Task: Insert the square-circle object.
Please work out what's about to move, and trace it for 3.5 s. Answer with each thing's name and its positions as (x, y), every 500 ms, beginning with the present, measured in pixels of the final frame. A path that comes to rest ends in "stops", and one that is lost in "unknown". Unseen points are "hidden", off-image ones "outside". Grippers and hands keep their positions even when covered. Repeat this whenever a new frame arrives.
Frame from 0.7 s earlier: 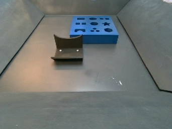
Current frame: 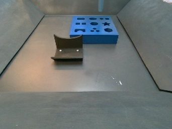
light blue square-circle peg: (101, 3) (102, 4) (102, 5) (103, 5) (104, 6) (105, 6) (106, 8) (106, 10)

